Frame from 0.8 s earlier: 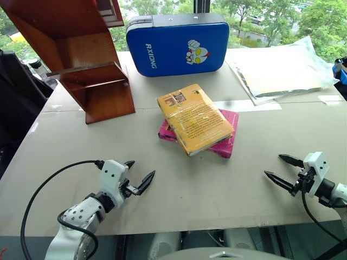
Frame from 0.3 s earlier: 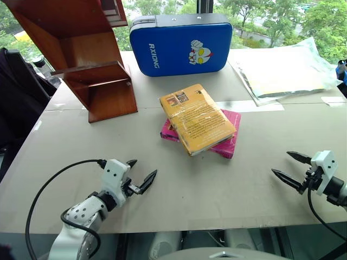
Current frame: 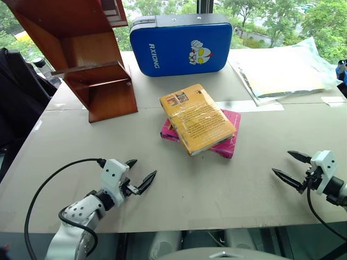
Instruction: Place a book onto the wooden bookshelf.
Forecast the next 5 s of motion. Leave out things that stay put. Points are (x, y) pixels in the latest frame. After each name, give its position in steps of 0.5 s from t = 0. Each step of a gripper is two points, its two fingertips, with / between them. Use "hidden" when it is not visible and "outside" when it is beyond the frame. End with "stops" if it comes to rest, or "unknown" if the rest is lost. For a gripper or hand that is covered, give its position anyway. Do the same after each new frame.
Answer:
yellow book: (197, 119) (193, 119) (190, 119) (182, 125) (174, 130) (171, 132) (179, 131) (179, 130) (159, 63) (99, 51) (81, 56)
left gripper: (137, 160)/(157, 171) (132, 139)/(148, 156) (126, 127)/(140, 148) (128, 135)/(142, 151) (131, 143)/(145, 155) (157, 167)/(160, 164) (172, 137)/(170, 148) (175, 137)/(172, 147) (145, 67)/(151, 78) (87, 48)/(91, 58) (72, 50)/(76, 61)
right gripper: (287, 151)/(272, 168) (253, 108)/(243, 117) (221, 90)/(216, 93) (214, 91)/(209, 95) (206, 92)/(203, 97) (237, 96)/(226, 119) (261, 128)/(253, 157) (263, 126)/(252, 154) (263, 82)/(252, 102) (252, 62)/(242, 80) (252, 54)/(238, 73)

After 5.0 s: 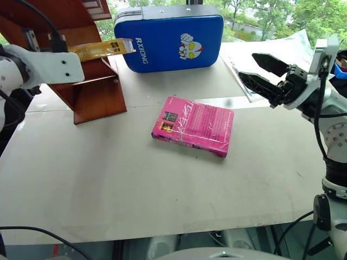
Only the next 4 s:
left gripper: (72, 50)/(76, 61) (73, 46)/(88, 70) (82, 50)/(107, 82) (148, 76)/(172, 89) (167, 60)/(192, 62) (157, 56)/(181, 54) (146, 57)/(168, 57) (141, 58)/(165, 59) (144, 60)/(165, 62)
right gripper: (252, 54)/(238, 73) (254, 65)/(240, 83) (257, 79)/(243, 97) (268, 109)/(252, 127) (270, 90)/(251, 107) (267, 70)/(250, 89) (264, 66)/(250, 85) stops

